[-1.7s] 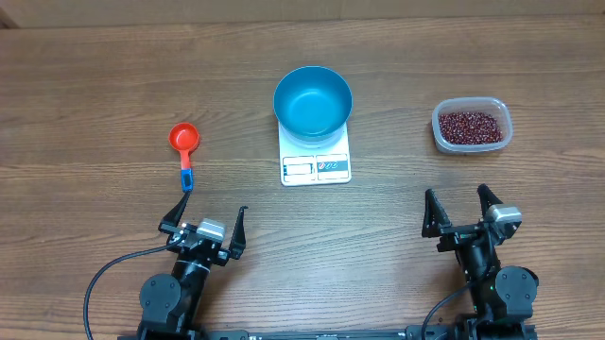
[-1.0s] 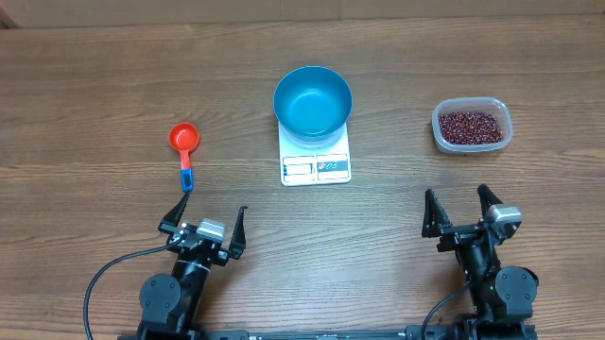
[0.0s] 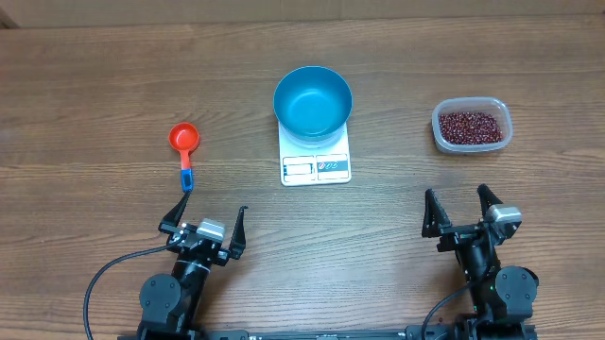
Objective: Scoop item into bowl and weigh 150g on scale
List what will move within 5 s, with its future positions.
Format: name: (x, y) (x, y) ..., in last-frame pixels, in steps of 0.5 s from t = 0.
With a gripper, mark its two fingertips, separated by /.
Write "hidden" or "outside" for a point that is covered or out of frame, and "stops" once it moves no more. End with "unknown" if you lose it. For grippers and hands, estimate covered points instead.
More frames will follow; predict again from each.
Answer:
robot's left gripper: (191, 193)/(240, 209) (191, 193)/(240, 209) (191, 193)/(240, 209) (191, 193)/(240, 209) (189, 192)/(240, 207) (179, 149)/(234, 166) (198, 117)/(248, 132) (188, 117)/(237, 127) (152, 114)/(197, 112) (154, 117)/(188, 116) (158, 138)/(179, 137)

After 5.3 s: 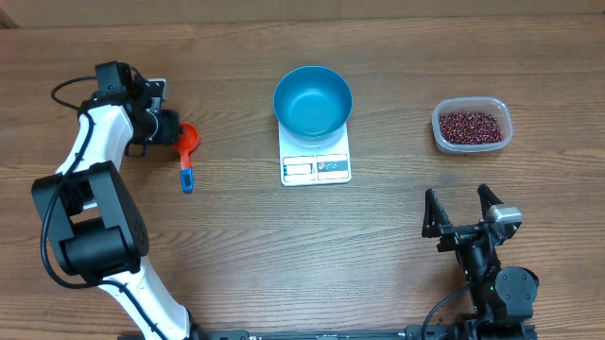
red scoop with blue handle: (185, 153) (186, 153) (187, 152) (187, 150) (187, 149) (186, 127) (252, 117) (313, 155) (341, 169) (360, 175) (361, 171)
robot's left gripper: (161, 132)/(182, 131) (175, 132)/(182, 132) (175, 131)/(180, 131) (172, 130)/(183, 130) (175, 132)/(181, 132) (169, 108)/(169, 107) (229, 85)/(229, 85) (304, 139)/(304, 139) (330, 148)/(330, 148) (344, 153)/(344, 153) (345, 150)/(345, 150)
robot's right gripper: (431, 191)/(479, 186) (431, 191)/(479, 186) (431, 191)/(479, 186) (431, 191)/(479, 186) (431, 191)/(479, 186) (431, 191)/(479, 186) (431, 191)/(479, 186) (431, 191)/(479, 186) (431, 191)/(479, 186) (408, 204)/(448, 188) (401, 211)/(436, 192)

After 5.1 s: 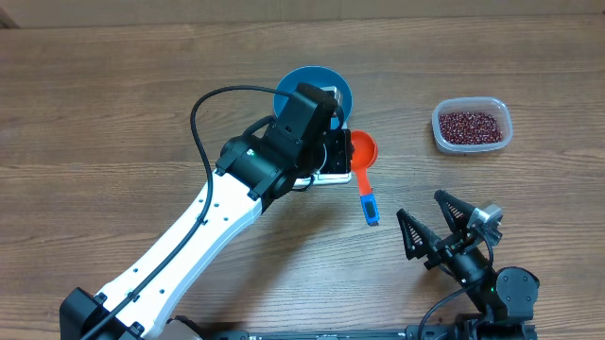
red scoop with blue handle: (361, 170) (363, 164) (363, 160) (366, 152) (369, 134) (368, 134) (367, 133) (366, 134) (365, 135) (368, 138) (387, 149)
robot's left gripper: (346, 148)/(346, 148) (347, 141)/(348, 141) (345, 140)/(345, 140) (348, 134)/(348, 134) (342, 128)/(342, 128) (345, 134)/(345, 133) (341, 131)/(341, 131) (339, 135)/(339, 135) (339, 135)/(339, 135) (327, 148)/(350, 122) (312, 132)/(347, 123)
robot's right gripper: (401, 210)/(436, 192) (401, 211)/(435, 193) (402, 211)/(436, 195) (404, 195)/(437, 180) (402, 170)/(433, 148) (393, 148)/(407, 143) (389, 151)/(396, 149) (375, 148)/(379, 147) (377, 147)/(378, 147) (379, 149)/(379, 149) (399, 154)/(399, 154)

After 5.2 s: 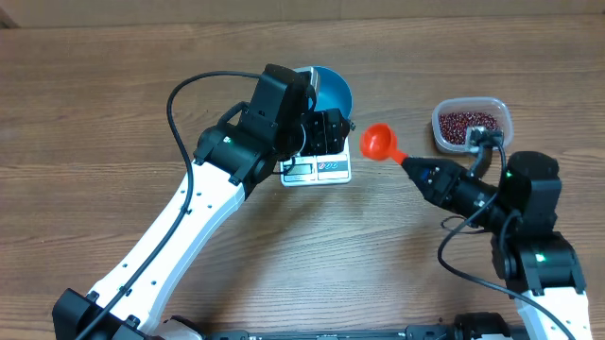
red scoop with blue handle: (394, 153) (414, 171) (436, 185) (453, 171) (456, 169) (456, 170) (457, 171) (457, 173) (457, 175) stops
robot's left gripper: (311, 129)/(347, 127) (301, 130)/(343, 140) (288, 105)/(334, 119) (281, 105)/(332, 124) (274, 131)/(288, 137) (293, 145)/(293, 146) (327, 166)/(327, 166) (333, 167)/(333, 167) (321, 163)/(322, 163) stops
robot's right gripper: (407, 164)/(407, 164) (418, 188)/(418, 188) (441, 192)/(441, 192) (457, 172)/(457, 172) (458, 171)/(458, 171) (459, 172)/(459, 172) (458, 174)/(459, 174) (458, 177)/(458, 177) stops

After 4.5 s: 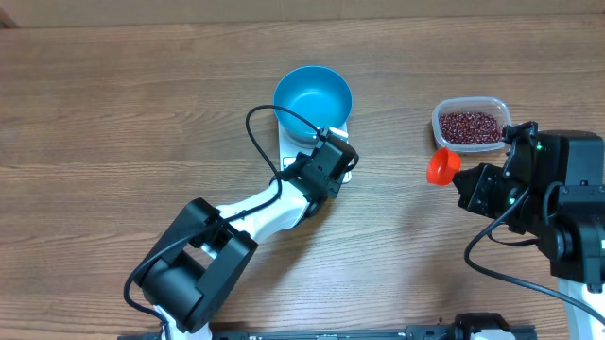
robot's left gripper: (321, 163)/(321, 163) (320, 162)/(320, 162) (322, 164)/(323, 164) (323, 166)/(323, 166) (321, 156)/(321, 156) (285, 152)/(285, 152) (289, 164)/(289, 164) (283, 164)/(293, 170) (269, 155)/(307, 181) stops

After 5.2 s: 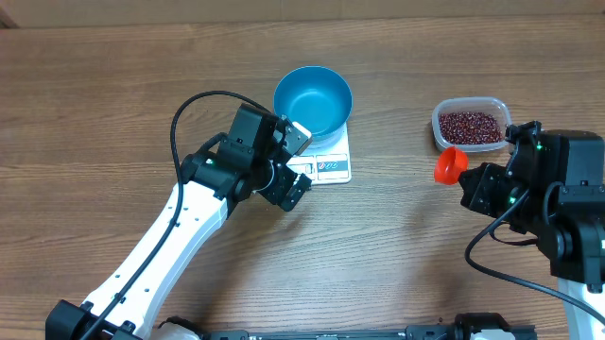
robot's left gripper: (268, 157)/(305, 186) (275, 143)/(307, 177) (268, 139)/(303, 171) (264, 138)/(301, 168) stops

